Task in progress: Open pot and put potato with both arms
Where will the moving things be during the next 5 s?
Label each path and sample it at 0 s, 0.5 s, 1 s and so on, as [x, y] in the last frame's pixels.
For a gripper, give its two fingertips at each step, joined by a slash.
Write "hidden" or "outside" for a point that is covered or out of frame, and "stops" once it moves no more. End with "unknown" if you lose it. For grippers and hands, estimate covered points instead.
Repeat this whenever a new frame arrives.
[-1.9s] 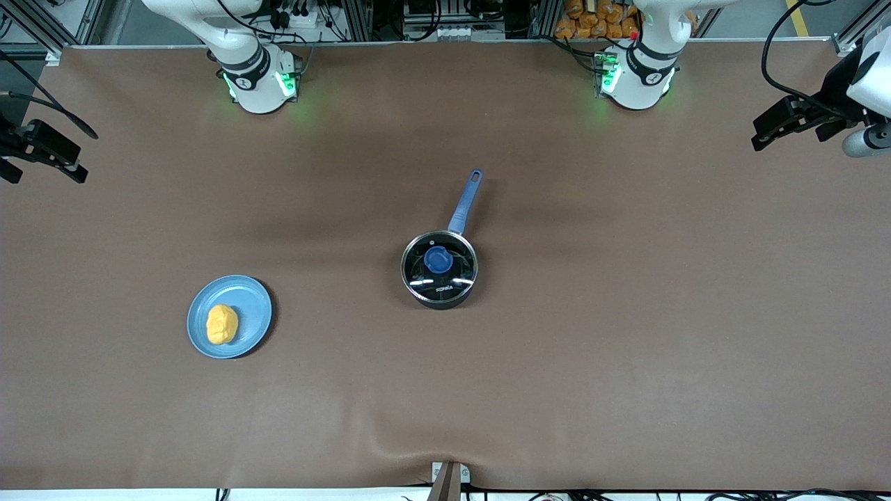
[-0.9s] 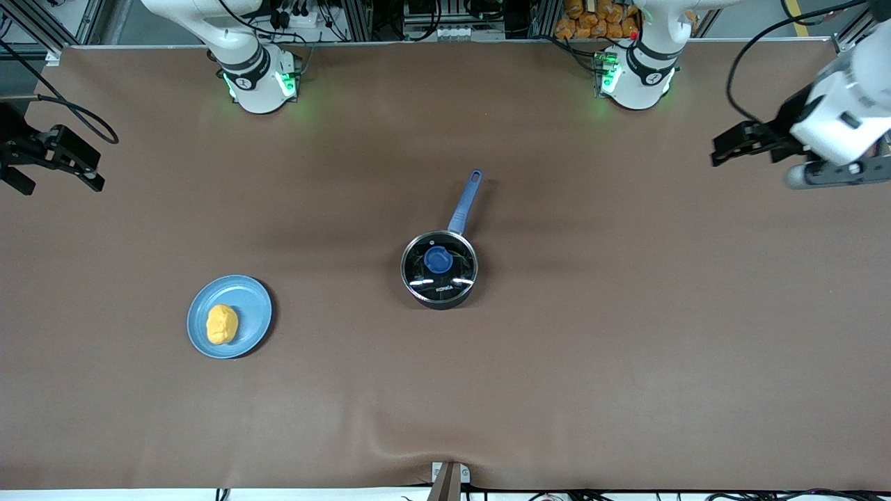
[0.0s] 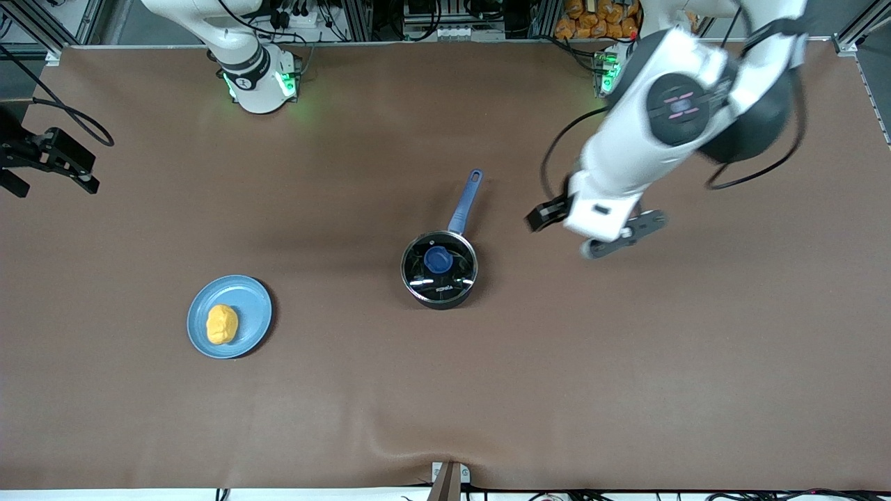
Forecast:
glass lid with blue knob: [439, 267] [439, 267] [439, 267] [439, 267] [439, 267] [439, 267] [439, 267] [439, 267] [459, 268] [553, 258] [612, 248]
yellow potato: [221, 324] [221, 324] [221, 324] [221, 324] [221, 324] [221, 324] [221, 324] [221, 324] [221, 327] [221, 328] [251, 315]
robot's left gripper: [537, 227]/[580, 207] [473, 257]/[504, 226] [442, 275]/[468, 243] [428, 276]/[454, 248] [426, 280]/[454, 253] [423, 277]/[451, 252] [423, 276]/[449, 252] [427, 273]/[445, 257] [442, 272]/[462, 255] [539, 262]/[563, 242] [655, 247]/[683, 233]
robot's right gripper: [31, 193]/[95, 190] [49, 211]/[108, 208] [48, 224]/[105, 224] [72, 245]/[125, 244] [102, 263]/[151, 262] [152, 296]/[195, 293] [175, 314]/[214, 313] [187, 323]/[225, 322] [201, 325]/[237, 324] [206, 325]/[237, 324] [206, 326]/[227, 325]

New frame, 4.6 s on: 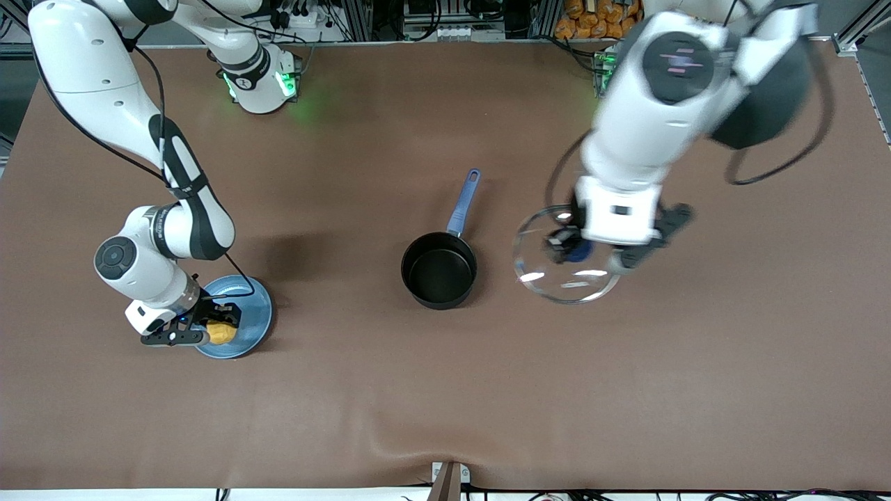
glass lid with blue knob: [568, 256] [619, 247] [670, 238] [718, 230] [701, 240] [688, 252] [679, 261] [671, 269] stops
yellow potato: [221, 328] [255, 313] [289, 298] [325, 283] [400, 269] [428, 271] [435, 276] stops
robot's left gripper: [556, 260]/[581, 241] [666, 244]/[695, 230] [723, 228]/[752, 222] [711, 231]/[736, 227] [692, 240]/[717, 237] [682, 251]/[705, 249] [668, 260]/[690, 258] [665, 267]/[691, 265] [669, 267]/[705, 263] [698, 228]/[740, 221] [786, 198]/[835, 186]
robot's right gripper: [208, 325]/[235, 324] [203, 325]/[224, 324] [230, 305]/[254, 304] [315, 277]/[339, 279] [395, 259]/[418, 260] [419, 266]/[441, 268] [426, 273]/[447, 274] [430, 278]/[450, 279] [427, 278]/[452, 280] [424, 281]/[451, 284] [388, 264]/[420, 267]

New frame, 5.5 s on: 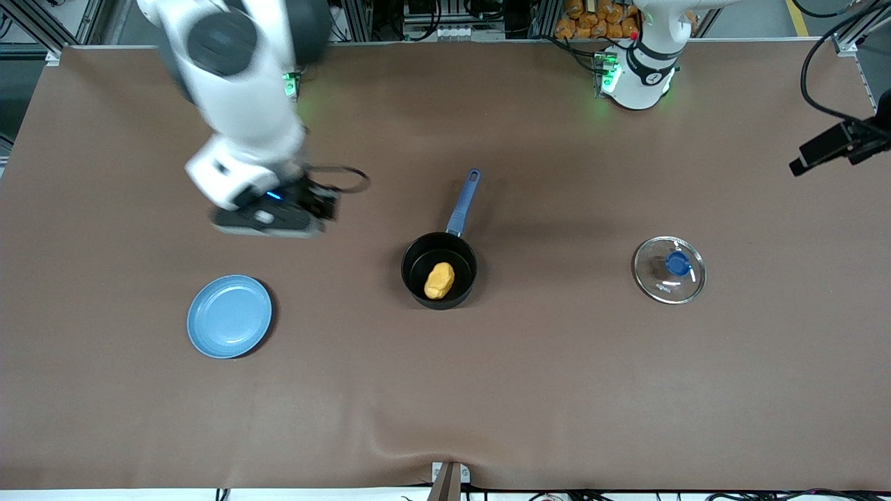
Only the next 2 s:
robot's left gripper: [795, 171]/[847, 160] [757, 140]/[815, 132] [749, 146]/[808, 142] stops
robot's right gripper: [278, 222]/[316, 224] [115, 189]/[163, 187] [4, 187]/[69, 184] [11, 191]/[74, 188] [34, 204]/[94, 200]

